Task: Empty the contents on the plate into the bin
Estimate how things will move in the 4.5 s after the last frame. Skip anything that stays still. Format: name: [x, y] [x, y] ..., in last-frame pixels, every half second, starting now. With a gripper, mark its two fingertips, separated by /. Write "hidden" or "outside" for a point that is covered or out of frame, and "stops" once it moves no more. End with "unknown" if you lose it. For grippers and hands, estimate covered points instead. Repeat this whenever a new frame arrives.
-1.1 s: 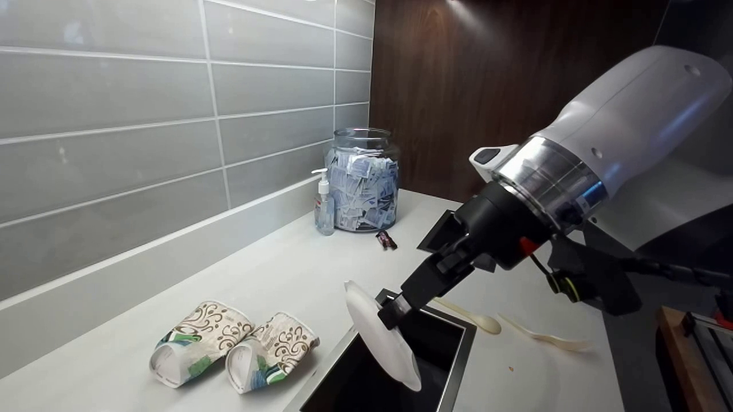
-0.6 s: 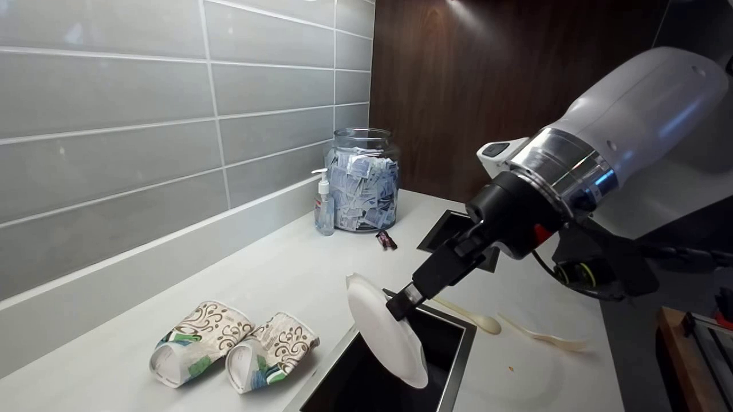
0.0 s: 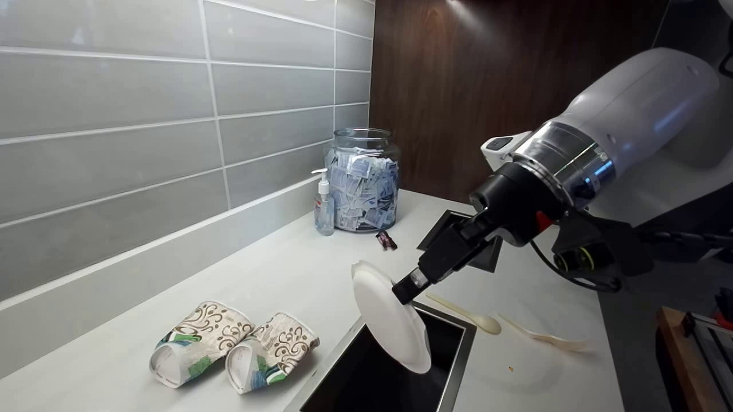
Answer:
white paper plate: [392, 317] [401, 330] [416, 340] [432, 338] [456, 329] [491, 309] [513, 308] [527, 325] [549, 350] [537, 390]
gripper: [399, 300]/[399, 300] [409, 314]/[408, 314] [424, 335]/[423, 336] [441, 358]/[440, 360] [453, 344]/[453, 346] [492, 321]/[491, 323] [510, 313]/[510, 315] [526, 335]/[526, 337] [546, 360]/[546, 362] [541, 368]/[541, 386]

